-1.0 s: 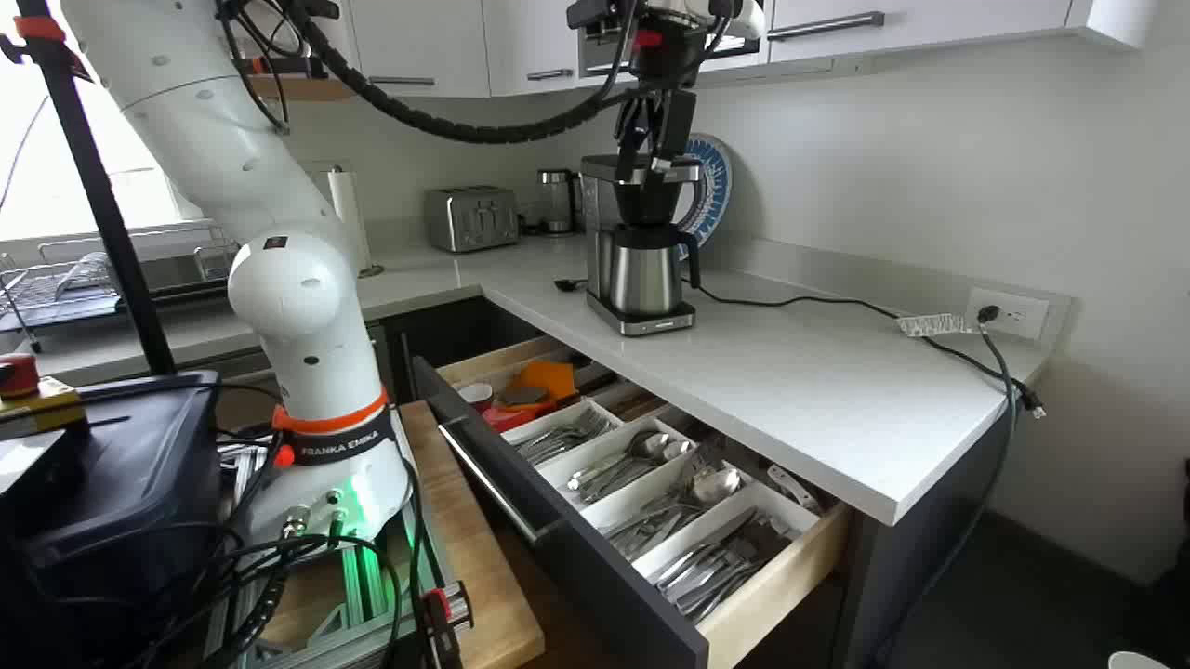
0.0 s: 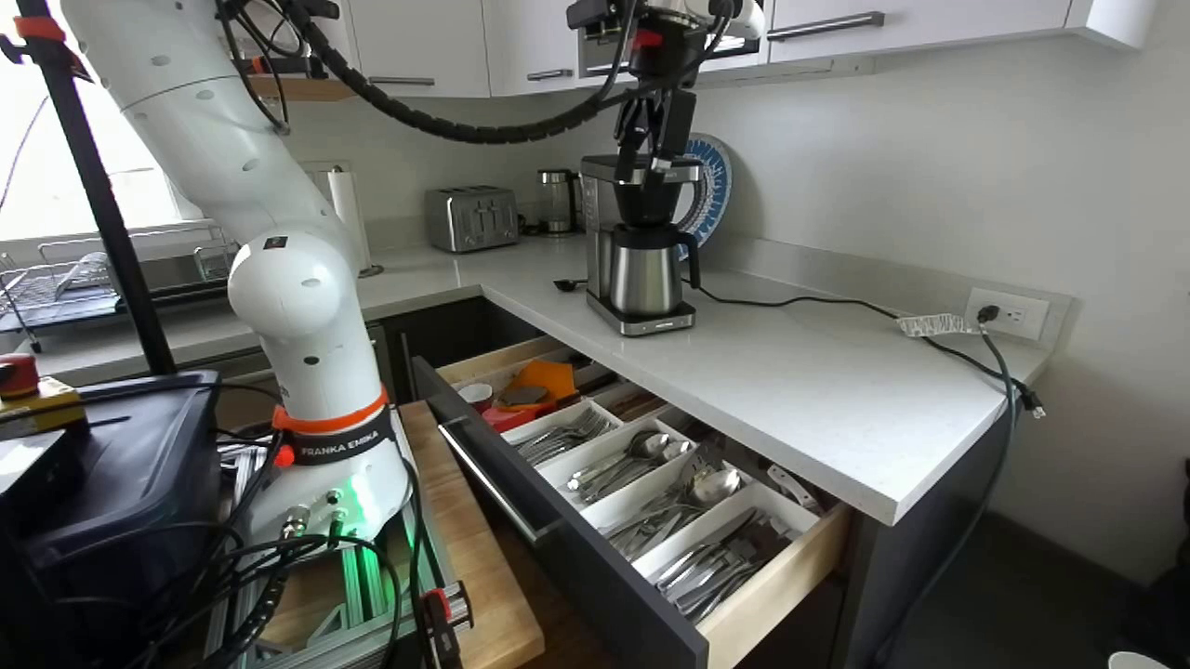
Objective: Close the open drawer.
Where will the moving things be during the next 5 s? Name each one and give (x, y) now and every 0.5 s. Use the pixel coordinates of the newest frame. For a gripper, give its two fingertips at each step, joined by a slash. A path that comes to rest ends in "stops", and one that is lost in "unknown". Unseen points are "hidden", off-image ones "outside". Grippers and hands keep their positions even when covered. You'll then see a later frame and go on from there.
gripper: (650, 194)/(623, 183) (648, 200)/(621, 189) (660, 276)/(614, 261) (616, 335)/(575, 309) (622, 341)/(579, 317) (603, 432)/(558, 402) (604, 445)/(559, 414) (585, 458)/(545, 421) (587, 491)/(549, 448) (584, 493)/(545, 450) (571, 514)/(536, 467)

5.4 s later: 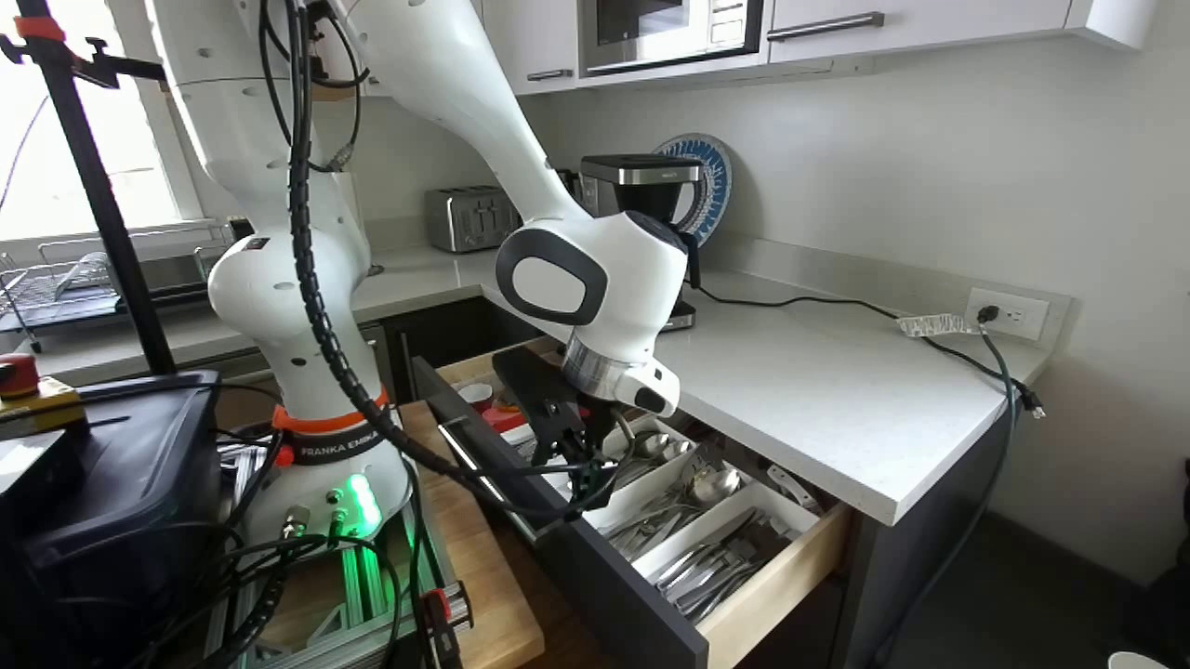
dark gray cutlery drawer: (617, 492) (618, 492) (632, 487) (652, 475) (673, 463) (693, 451) (707, 442) (720, 434) stops
gripper: (570, 519)/(538, 468) (560, 540)/(530, 485) (588, 531)/(562, 477) (629, 500)/(593, 456) (644, 469)/(602, 436) (656, 452)/(615, 423) (667, 448)/(627, 419) (691, 428)/(648, 403) (688, 428)/(647, 402) (678, 432)/(638, 406) (686, 426)/(646, 400)

